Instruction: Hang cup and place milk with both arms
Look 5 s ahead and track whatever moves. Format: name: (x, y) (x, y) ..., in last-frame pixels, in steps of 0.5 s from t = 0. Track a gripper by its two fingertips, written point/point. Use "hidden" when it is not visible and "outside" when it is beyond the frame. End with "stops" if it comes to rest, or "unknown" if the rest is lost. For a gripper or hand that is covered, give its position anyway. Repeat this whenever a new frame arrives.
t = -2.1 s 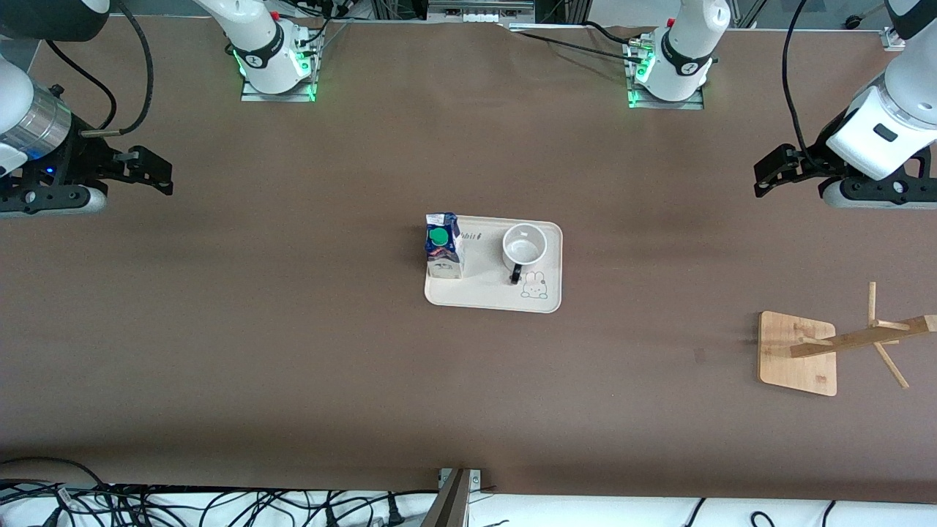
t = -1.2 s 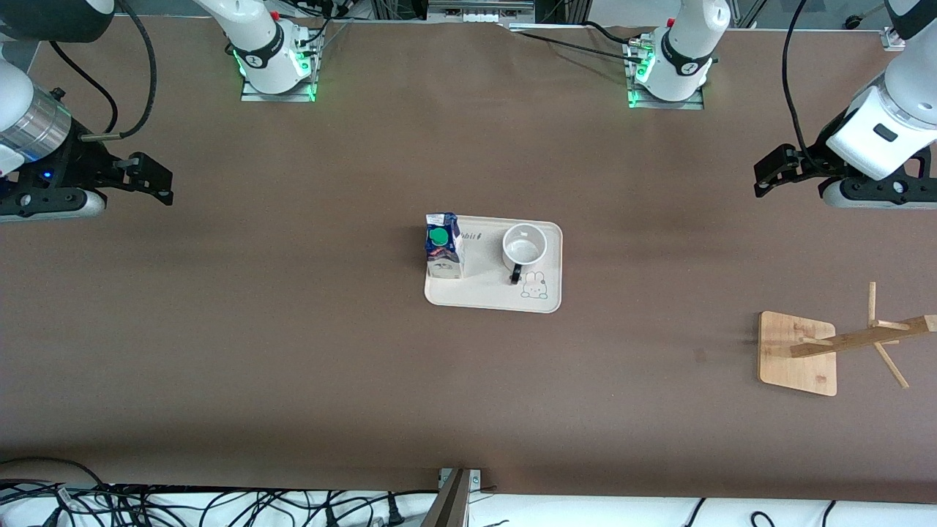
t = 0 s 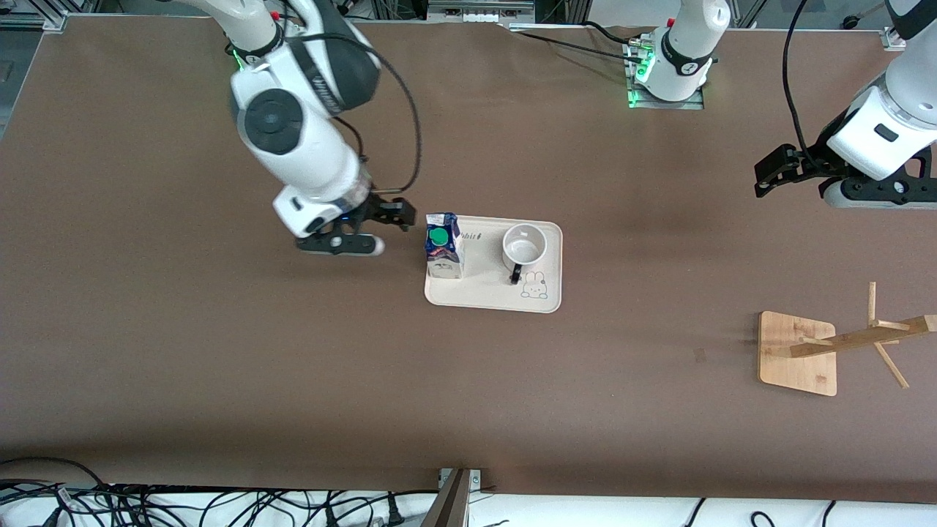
blue and white milk carton: (444, 246) (444, 246) (444, 246) (444, 246) (439, 247) (385, 255) (288, 273) (249, 275) stops
robot's left gripper: (759, 192)/(818, 193) (759, 191)/(818, 193) (759, 191)/(818, 192) (759, 191)/(818, 192) (759, 191)/(818, 192) (756, 186)/(815, 187) (729, 193)/(785, 197) (682, 209)/(738, 218) (631, 230)/(686, 234) (645, 239)/(699, 241) (610, 231)/(662, 235)
robot's right gripper: (359, 224)/(405, 227) (410, 224)/(453, 230) (423, 221)/(465, 228) (428, 227)/(455, 232) (430, 230)/(450, 234) (365, 232)/(387, 233) (256, 256)/(279, 252) (220, 264)/(241, 261) (221, 265)/(242, 262) (223, 265)/(245, 263) (210, 266)/(252, 261)

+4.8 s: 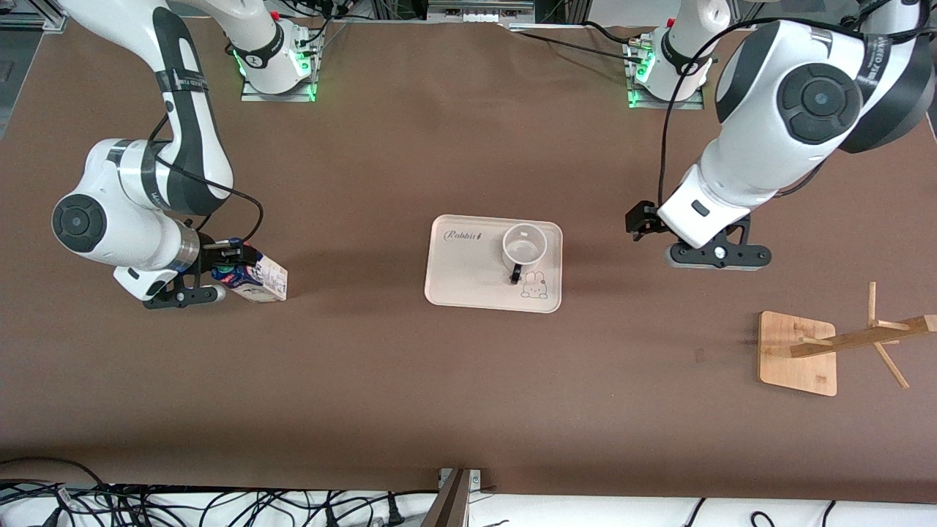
white smiley mug with black handle: (524, 249) (524, 249) (524, 249) (524, 249) (524, 249) (524, 249) (527, 254) (580, 275) (685, 309) (770, 301) (829, 301)
robot's left gripper: (634, 234)/(688, 237) (577, 239)/(627, 245) (513, 255)/(557, 260) (498, 247)/(539, 251) (492, 243)/(529, 246) (504, 245)/(513, 246) (502, 245)/(504, 245) (534, 267)/(538, 266) (652, 300)/(656, 300) (758, 286)/(762, 285) (814, 286)/(819, 285)
robot's right gripper: (215, 265)/(250, 262) (205, 270)/(249, 265) (177, 252)/(225, 244) (120, 205)/(176, 195) (109, 184)/(165, 173) (103, 190)/(160, 179) (92, 189)/(150, 178) (79, 187)/(138, 179) stops

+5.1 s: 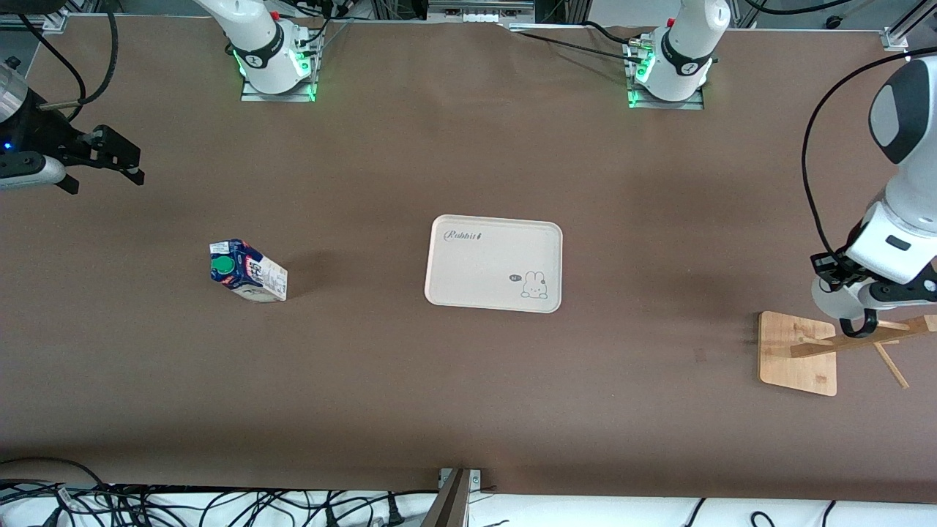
white smiley mug with black handle: (845, 302) (854, 302) (870, 299) (874, 298) (874, 306) (866, 331) (861, 343) (860, 340) (858, 336) (858, 325) (858, 327)
robot's left gripper: (832, 286)/(837, 285) (844, 288)/(849, 287) (858, 287)/(862, 286) (866, 288)/(870, 287) (868, 290)/(873, 289) (841, 293)/(884, 290) (815, 287)/(874, 286) (779, 259)/(839, 262) (761, 231)/(818, 235) (766, 210)/(824, 211) (776, 190)/(836, 191)

